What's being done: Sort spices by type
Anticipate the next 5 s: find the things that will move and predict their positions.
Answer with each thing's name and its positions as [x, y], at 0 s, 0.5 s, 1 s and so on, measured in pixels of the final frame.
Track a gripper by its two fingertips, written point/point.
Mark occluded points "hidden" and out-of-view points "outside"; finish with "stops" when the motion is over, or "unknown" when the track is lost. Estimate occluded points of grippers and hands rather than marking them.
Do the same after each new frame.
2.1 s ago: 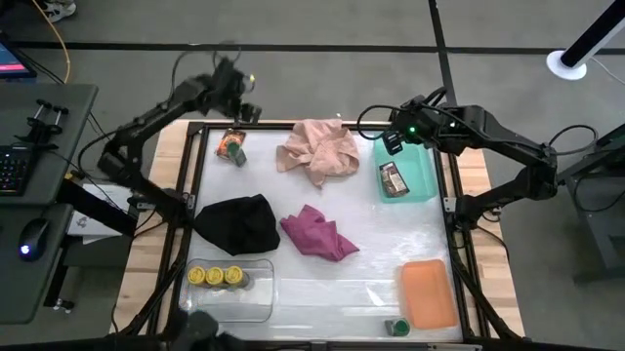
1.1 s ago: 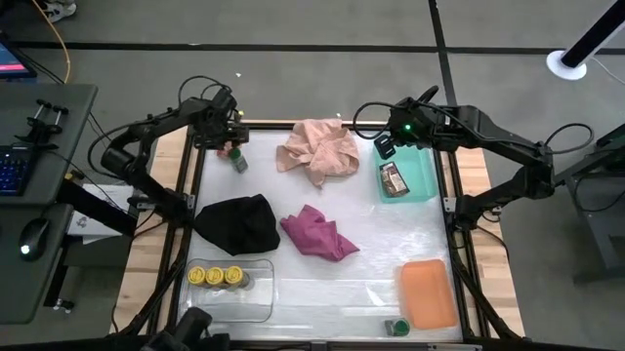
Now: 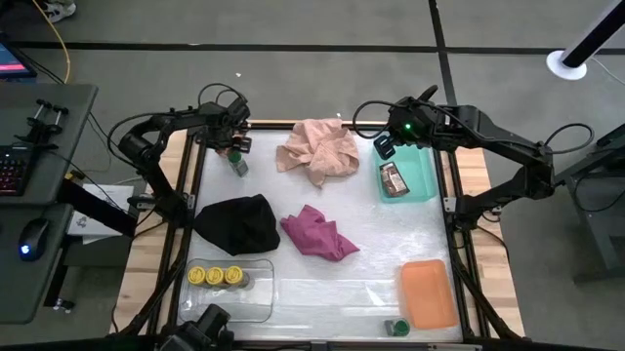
orange spice packet: [228, 143] [228, 142] [272, 141] [327, 141] [373, 141] [384, 143] [395, 145] [406, 153] [409, 176] [401, 182] [399, 181]
robot's left gripper: [218, 150]/[230, 152] [226, 150]/[226, 150] [240, 121]/[240, 121] [315, 145]/[315, 145] [354, 139]/[354, 139] [354, 131]/[354, 131] [353, 130]/[354, 132] [324, 136]/[326, 139] [319, 129]/[321, 133] [305, 118]/[306, 122] [303, 121]/[305, 125]
robot's right gripper: [387, 127]/[387, 127] [387, 127]/[387, 127] [389, 124]/[389, 124] [381, 134]/[386, 129] [381, 126]/[392, 123] [368, 132]/[378, 128] [375, 132]/[375, 132] [421, 157]/[421, 156] [414, 173]/[414, 173] [409, 181]/[409, 181] [400, 184]/[398, 177]

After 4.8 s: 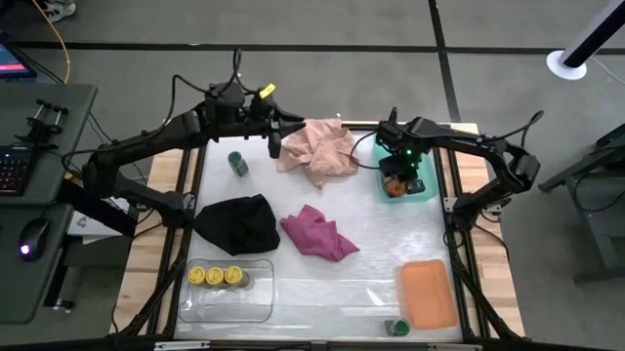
orange spice packet: [396, 183] [402, 178] [408, 174] [413, 169] stops
green-capped spice jar: [238, 164] [238, 164] [238, 164] [238, 164] [238, 164] [238, 164] [239, 164] [268, 152] [322, 165] [361, 214] [384, 253]
robot's left gripper: [304, 119]/[305, 123] [302, 119]/[304, 123] [292, 112]/[293, 116] [246, 143]/[253, 152] [226, 146]/[241, 154] [225, 154]/[239, 164] [228, 159]/[241, 168] [254, 150]/[260, 155] [318, 152]/[321, 161] [355, 207]/[354, 217] [375, 243]/[375, 255]
robot's right gripper: [401, 182]/[399, 180] [400, 180]/[396, 165] [392, 143]/[393, 126] [390, 145]/[396, 129] [390, 156]/[396, 142] [386, 157]/[392, 143] [387, 157]/[393, 143] [403, 163]/[410, 149] [410, 198]/[418, 186] [419, 247]/[427, 234] [436, 272]/[440, 256]

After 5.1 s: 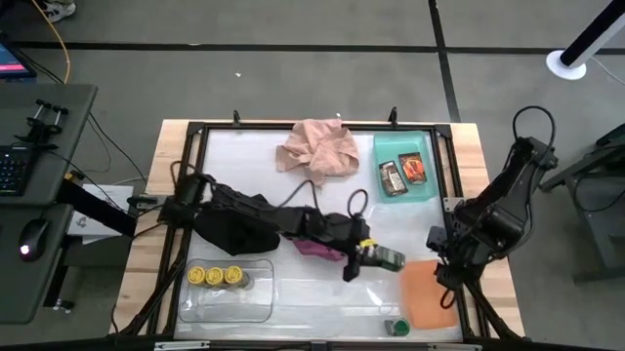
green-capped spice jar: [388, 258] [409, 265] [406, 271] [403, 273] [402, 271] [402, 273] [402, 273] hidden hidden hidden hidden
orange plastic tray: [429, 293] [429, 293] [429, 293] [425, 293] [418, 292] [414, 291] stops
robot's left gripper: [380, 248]/[380, 259] [403, 257]/[403, 269] [399, 263]/[398, 275] [398, 263]/[397, 274] [395, 263]/[394, 275] [397, 261]/[396, 279] [395, 259]/[393, 278] [391, 242]/[390, 260] [375, 224]/[374, 231] [326, 202]/[326, 202] [306, 207]/[306, 207]
robot's right gripper: [435, 273]/[439, 257] [432, 279]/[440, 264] [424, 283]/[435, 269] [424, 268]/[424, 267] [414, 272]/[414, 272] [410, 274]/[410, 274] [410, 275]/[410, 275] [411, 277]/[411, 277] [413, 289]/[414, 281] [404, 283]/[403, 263] [402, 283]/[402, 266]

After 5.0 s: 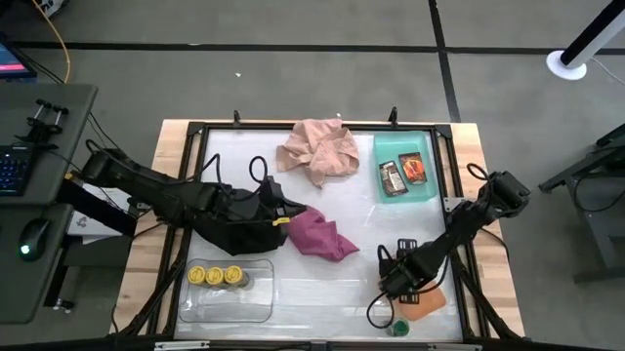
green-capped spice jar: hidden [403, 265] [394, 260] [387, 258] [384, 256] [383, 256] [383, 256] [383, 257] [386, 260] stops
green-capped spice jar: [397, 328] [397, 328] [396, 328] [389, 329] stops
orange plastic tray: [413, 287] [413, 286] [412, 282] [408, 280] [405, 278] stops
robot's left gripper: [306, 207]/[306, 207] [310, 193]/[310, 193] [333, 204]/[333, 204] [349, 225]/[349, 225] [372, 250]/[372, 250] [372, 245]/[372, 245] [377, 246]/[377, 246] [377, 249]/[377, 249] [377, 249]/[377, 249] [357, 185]/[357, 185] [328, 231]/[328, 231]
robot's right gripper: [402, 283]/[402, 266] [406, 279]/[411, 268] [389, 271]/[397, 263] [381, 267]/[389, 258] [378, 264]/[386, 254] [378, 264]/[386, 254] [377, 263]/[385, 254] [375, 264]/[385, 253] [376, 264]/[387, 251] [389, 253]/[400, 238] [407, 269]/[407, 268]

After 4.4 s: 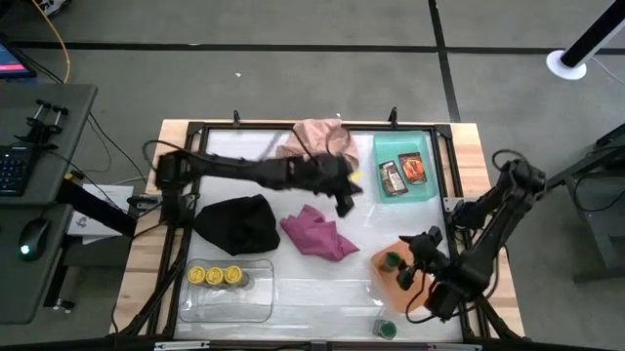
robot's left gripper: [362, 194]/[362, 194] [329, 224]/[329, 224] [333, 239]/[333, 239] [333, 237]/[333, 237] [333, 233]/[333, 233] [331, 222]/[331, 222] [314, 189]/[314, 189] [286, 175]/[286, 175] [294, 182]/[294, 182] stops
robot's right gripper: [387, 253]/[398, 238] [407, 274]/[408, 273] [401, 264]/[401, 264] [388, 270]/[388, 270] [398, 279]/[398, 279] [366, 289]/[366, 289] [359, 266]/[359, 266] [361, 265]/[361, 265] [373, 256]/[373, 256] [378, 237]/[378, 237] [373, 256]/[373, 256]

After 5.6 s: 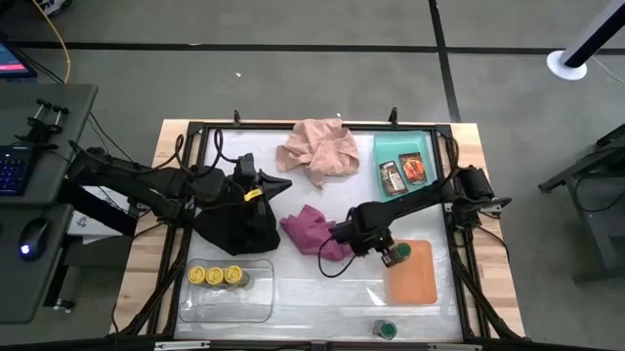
robot's left gripper: [292, 181]/[292, 181] [285, 180]/[285, 180] [286, 179]/[286, 179] [286, 181]/[286, 181] [286, 182]/[286, 182] [286, 180]/[286, 180] [286, 177]/[286, 177] [286, 179]/[286, 179] [292, 183]/[292, 183] [299, 186]/[299, 186] [275, 161]/[275, 161]
robot's right gripper: [385, 245]/[385, 245] [374, 273]/[374, 273] [395, 333]/[395, 322] [390, 346]/[392, 319] [385, 343]/[390, 318] [383, 341]/[385, 326] [422, 310]/[424, 294] [429, 267]/[431, 254] [424, 257]/[423, 244] [427, 261]/[424, 239] [417, 255]/[419, 232]

